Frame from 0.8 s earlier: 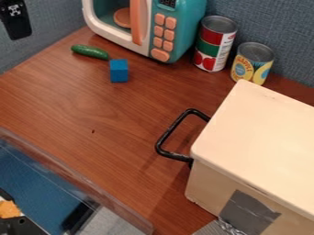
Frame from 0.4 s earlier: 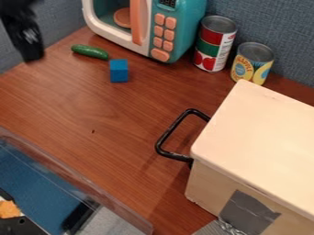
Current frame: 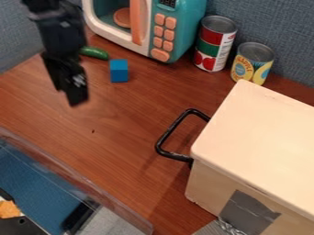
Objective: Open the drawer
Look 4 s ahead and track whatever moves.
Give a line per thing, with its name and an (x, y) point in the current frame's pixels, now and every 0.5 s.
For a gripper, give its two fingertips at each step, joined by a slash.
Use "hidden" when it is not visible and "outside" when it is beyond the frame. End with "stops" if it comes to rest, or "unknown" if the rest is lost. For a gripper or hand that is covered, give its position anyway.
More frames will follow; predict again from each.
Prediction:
wooden drawer with red front and black handle: (252, 168) (252, 168) (252, 168) (252, 168) (246, 164) (209, 140) (190, 130) (176, 128) (166, 128)
black robot gripper: (79, 104)/(60, 89) (136, 122)/(114, 108) (174, 129)/(148, 113) (177, 147)/(156, 139) (168, 145)/(158, 142) (131, 119)/(121, 115) (114, 108)/(105, 103) (99, 109)/(89, 104) (85, 114)/(76, 108)

